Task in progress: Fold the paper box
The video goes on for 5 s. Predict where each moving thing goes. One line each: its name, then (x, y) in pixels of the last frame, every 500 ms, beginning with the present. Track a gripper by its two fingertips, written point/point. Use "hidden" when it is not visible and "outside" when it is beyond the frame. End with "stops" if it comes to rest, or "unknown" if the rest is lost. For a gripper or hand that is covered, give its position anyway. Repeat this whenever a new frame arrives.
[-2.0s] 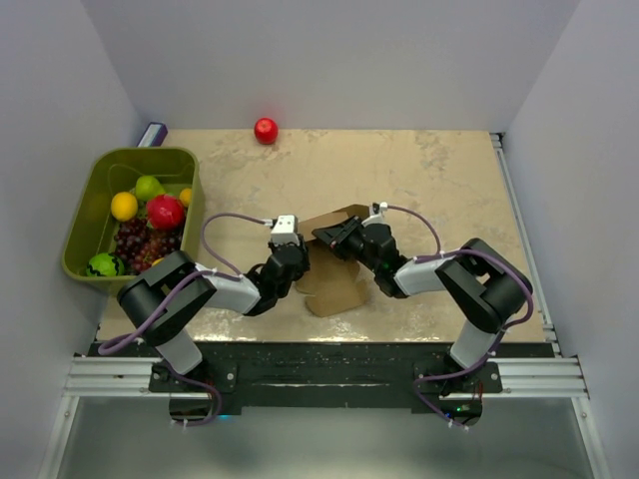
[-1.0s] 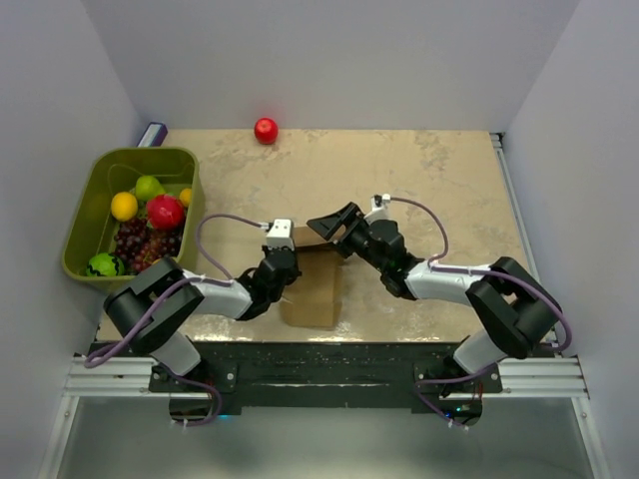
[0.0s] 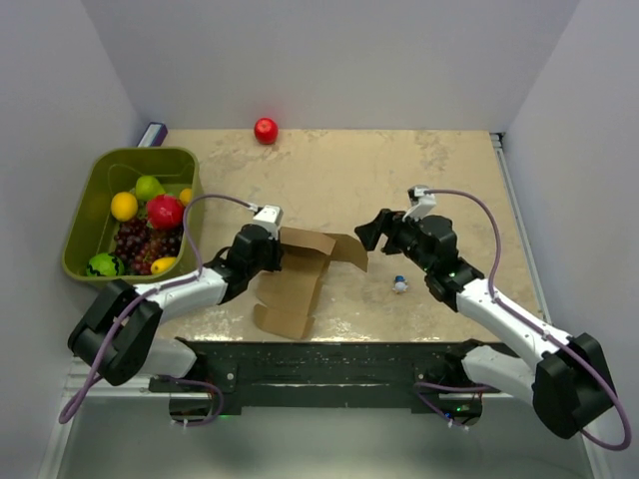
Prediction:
robot's right gripper: (355, 229)/(379, 228) (347, 247)/(374, 238) (344, 255)/(361, 249) (336, 257)/(345, 255) (327, 259)/(335, 257) (341, 246)/(375, 246) (304, 242)/(332, 245) (301, 235)/(324, 243) (297, 233)/(312, 240) (308, 241)/(328, 249) (316, 267)/(324, 269)

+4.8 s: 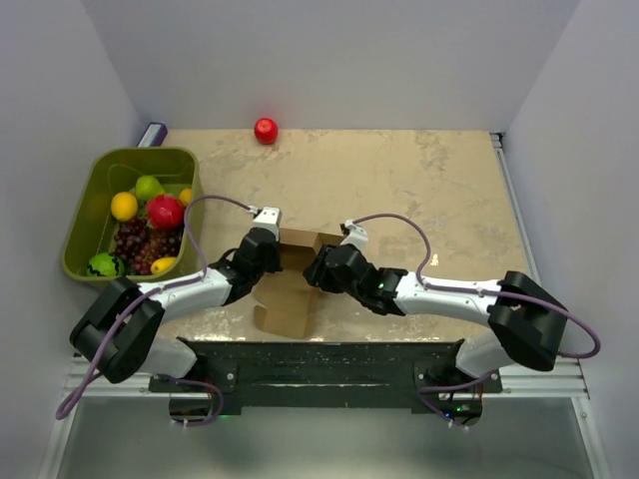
robot's right gripper: (305, 271)/(318, 274) (331, 264)/(335, 265) (323, 260)/(326, 261) (311, 262)/(315, 263) (305, 249)/(331, 253) (339, 246)/(368, 249) (342, 260)/(344, 260) (315, 265)/(317, 265) (301, 273)/(322, 269) (301, 282)/(303, 282) (311, 285)/(312, 285)

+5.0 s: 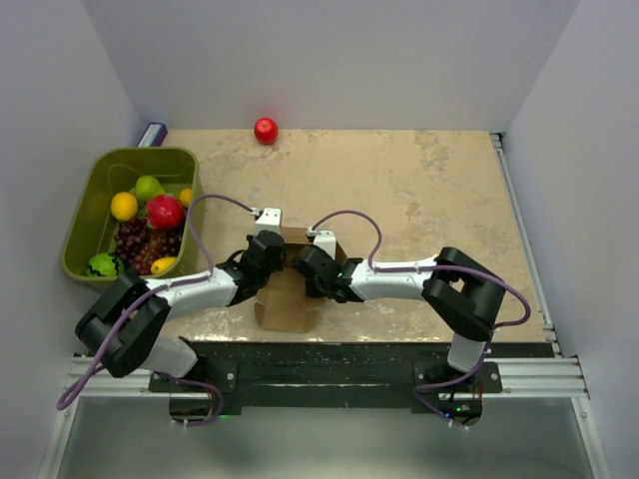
robot's right gripper: (312, 285)/(312, 285) (308, 276)/(327, 273) (341, 252)/(370, 249) (342, 262)/(343, 262) (331, 261)/(331, 261) (314, 269)/(319, 268) (339, 230)/(365, 230) (342, 264)/(362, 261) (318, 260)/(338, 253) (311, 255)/(328, 248) (316, 253)/(326, 250)

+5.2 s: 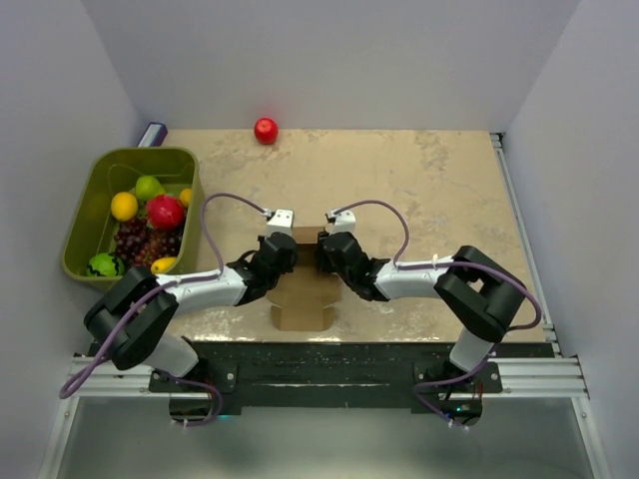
brown cardboard box: (304, 278) (305, 277) (305, 275) (306, 276) (308, 278) (306, 280) (305, 280) (305, 280) (305, 280) (309, 283) (317, 264)
robot's left gripper: (283, 252)/(285, 252) (283, 252)/(284, 252) (280, 251)/(281, 251) (280, 251)/(281, 251) (282, 253)/(283, 253) (275, 258)/(287, 260) (260, 257)/(293, 265) (267, 234)/(298, 251) (280, 229)/(304, 254) (296, 227)/(311, 244) (280, 233)/(285, 237)
robot's right gripper: (317, 251)/(327, 250) (322, 247)/(327, 247) (322, 245)/(327, 245) (326, 245)/(330, 246) (327, 247)/(331, 248) (322, 253)/(350, 251) (334, 238)/(365, 235) (337, 238)/(367, 237) (349, 230)/(379, 231) (351, 233)/(381, 233) (355, 240)/(385, 238)

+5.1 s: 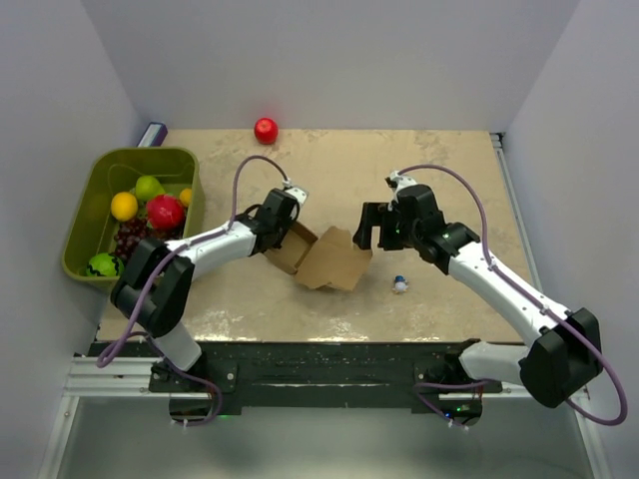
brown cardboard box: (319, 256) (310, 246) (306, 245) (315, 229) (314, 241) (312, 254) (310, 257) (305, 252) (296, 238) (293, 231) (293, 230)
robot's left gripper: (269, 232)/(274, 235) (266, 235)/(271, 238) (259, 231)/(288, 242) (261, 194)/(292, 214) (272, 206)/(293, 230) (283, 209)/(300, 234) (294, 225)/(300, 235) (300, 233)/(300, 233) (272, 217)/(272, 217) stops
robot's right gripper: (355, 238)/(385, 237) (342, 247)/(369, 248) (345, 242)/(347, 242) (339, 213)/(339, 212) (335, 227)/(335, 227) (332, 236)/(332, 235) (329, 237)/(329, 237) (323, 237)/(332, 223) (361, 210)/(387, 205) (382, 260)/(407, 260) (390, 279)/(404, 279)

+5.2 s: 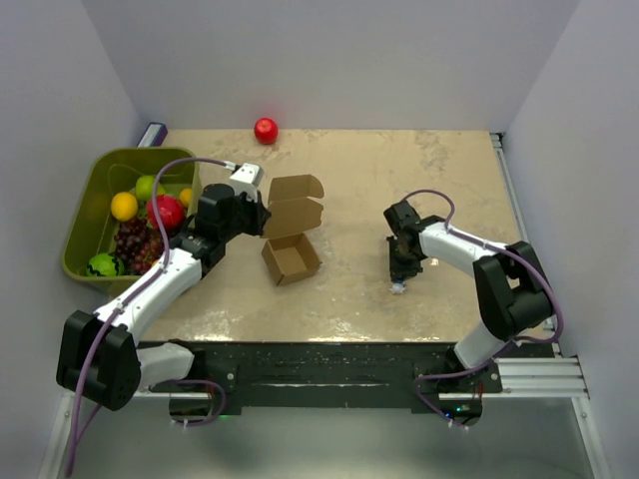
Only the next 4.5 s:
brown cardboard box: (293, 230) (305, 237) (311, 242) (313, 243) (313, 243) (313, 242) (313, 242) (312, 242) (315, 229) (323, 212)
small blue and white toy: (398, 285) (381, 255) hidden hidden hidden (313, 277) (313, 277) (313, 276) (319, 262) (330, 241)
robot's left gripper: (269, 213)/(269, 213) (279, 213)/(279, 213) (293, 223)/(293, 223) (294, 222)/(294, 222) (293, 222)/(293, 222) (293, 222)/(293, 222) (293, 222)/(293, 222) (293, 221)/(293, 221) (294, 212)/(294, 212) (303, 194)/(303, 194)
robot's right gripper: (395, 278)/(399, 278) (392, 258)/(397, 258) (316, 246)/(320, 242) (299, 265)/(304, 262) (303, 277)/(315, 267) (298, 264)/(322, 246) (345, 228)/(373, 220) (335, 240)/(347, 236) (339, 228)/(339, 228) (347, 206)/(347, 206)

